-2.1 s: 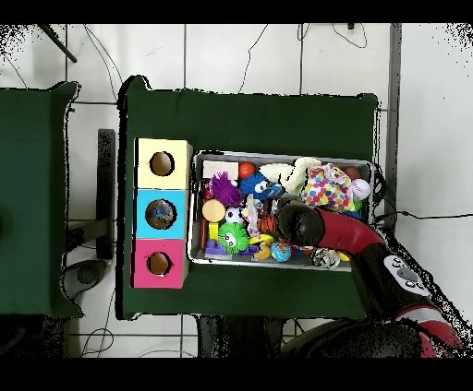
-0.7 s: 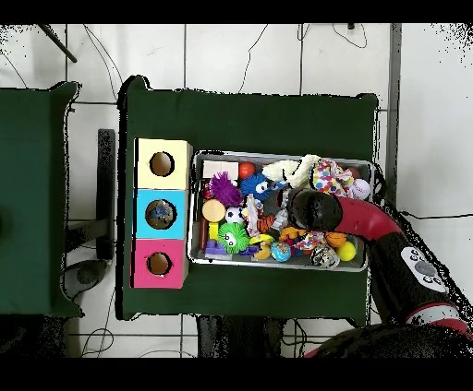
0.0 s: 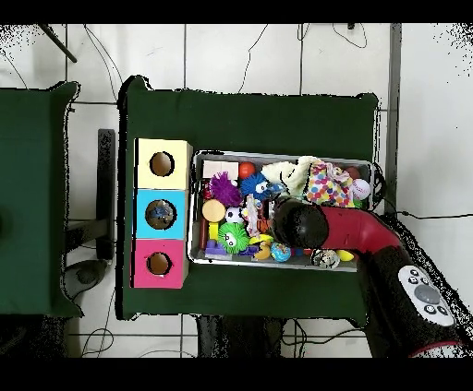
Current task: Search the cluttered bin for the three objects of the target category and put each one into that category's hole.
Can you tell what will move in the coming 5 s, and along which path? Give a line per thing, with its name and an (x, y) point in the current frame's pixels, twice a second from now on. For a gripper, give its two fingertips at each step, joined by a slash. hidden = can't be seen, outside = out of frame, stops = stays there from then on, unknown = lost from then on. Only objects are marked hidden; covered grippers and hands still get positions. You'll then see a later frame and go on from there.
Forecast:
robot gripper: (284, 203)/(290, 200) (282, 205)/(288, 202) (284, 212)/(302, 203) (292, 212)/(310, 204) (281, 204)/(299, 197) (275, 196)/(293, 188) (273, 191)/(291, 184) (273, 189)/(291, 183) (280, 187)/(286, 185) (280, 187)/(286, 185) (279, 192)/(285, 190)

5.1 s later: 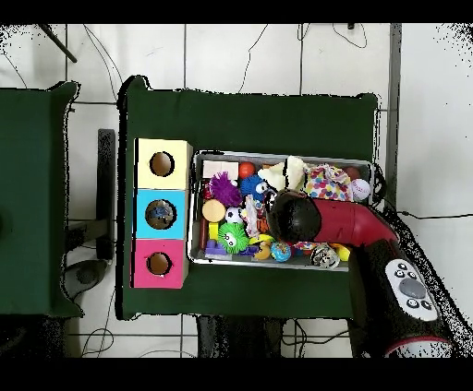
cream knitted cloth: (285, 176) (281, 178) (282, 179) (281, 179) (281, 179) (281, 179) (283, 174) (285, 173) (281, 174) (280, 177) (283, 187)
robot gripper: (279, 193)/(285, 191) (279, 197)/(285, 195) (290, 198)/(296, 196) (292, 202)/(298, 200) (281, 202)/(287, 200) (275, 202)/(281, 200) (281, 195)/(287, 194) (286, 195)/(292, 194) (277, 196)/(283, 195) (275, 202)/(281, 201) (276, 211)/(282, 210)

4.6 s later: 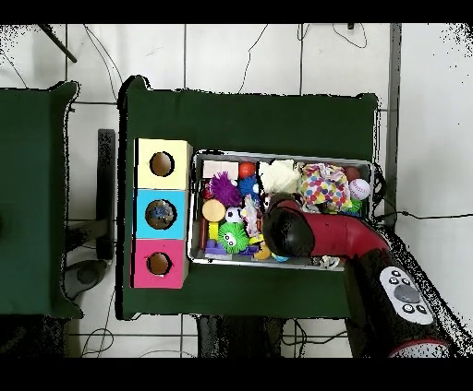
cream knitted cloth: (279, 178) (284, 189) (309, 204) (348, 226) (355, 228) (350, 221) stops
robot gripper: (274, 204)/(280, 202) (277, 213)/(283, 211) (297, 224)/(303, 223) (330, 239)/(336, 237) (333, 243)/(344, 240) (320, 242)/(340, 236) (310, 236)/(329, 230) (294, 229)/(314, 223) (277, 224)/(296, 218) (271, 220)/(290, 214) (272, 218)/(291, 212)

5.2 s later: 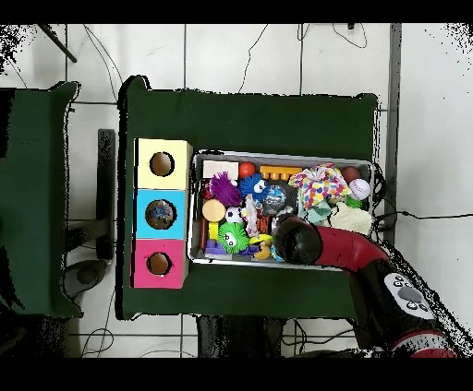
light blue cloth: (316, 224) (316, 224) (316, 224) (316, 224) (316, 229) (317, 231) (317, 231) (317, 231) (315, 231) (317, 233) (318, 235)
long orange toy brick: (281, 173) (281, 173) (281, 173) (281, 173) (281, 173) (281, 173) (281, 173) (281, 173) (281, 173) (285, 170) (294, 169)
robot gripper: (273, 218)/(292, 212) (272, 217)/(291, 211) (273, 212)/(292, 206) (276, 204)/(295, 198) (275, 198)/(295, 192) (271, 197)/(290, 191) (268, 197)/(287, 191) (262, 200)/(281, 194) (260, 200)/(279, 194) (271, 195)/(290, 190) (281, 192)/(300, 187)

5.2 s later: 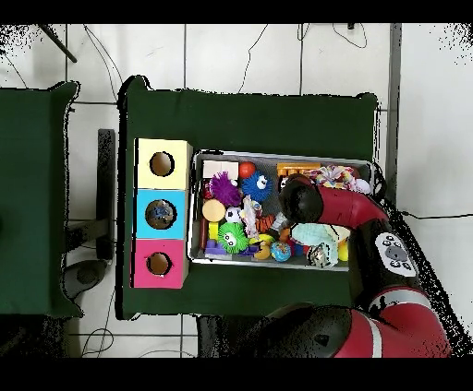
long orange toy brick: (298, 169) (298, 169) (293, 170) (293, 170) (293, 170) (292, 171) (288, 171) (287, 171) (287, 171) (286, 171) (282, 171)
robot gripper: (283, 191)/(302, 187) (285, 191)/(301, 187) (285, 192)/(296, 189) (285, 192)/(296, 189) (285, 196)/(302, 190) (292, 198)/(310, 192) (294, 198)/(311, 192) (296, 198)/(312, 192) (302, 197)/(312, 194) (302, 198)/(309, 195) (296, 200)/(302, 198)

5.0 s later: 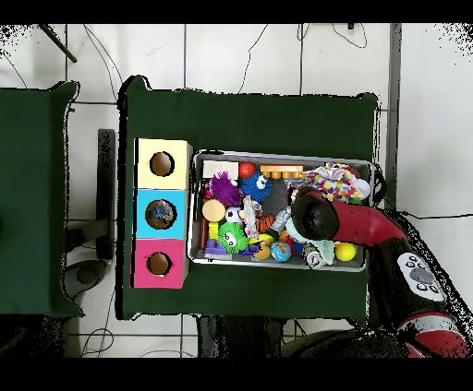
light blue cloth: (313, 232) (315, 227) (316, 223) (316, 222) (316, 221) (316, 221) (316, 223) (316, 228) (316, 231) (315, 235) (315, 235)
robot gripper: (296, 200)/(303, 197) (291, 206)/(298, 203) (285, 211)/(294, 208) (274, 213)/(290, 208) (272, 213)/(291, 208) (285, 212)/(305, 208) (293, 209)/(312, 205) (290, 206)/(309, 201) (287, 203)/(307, 199) (286, 201)/(304, 196) (288, 200)/(303, 196)

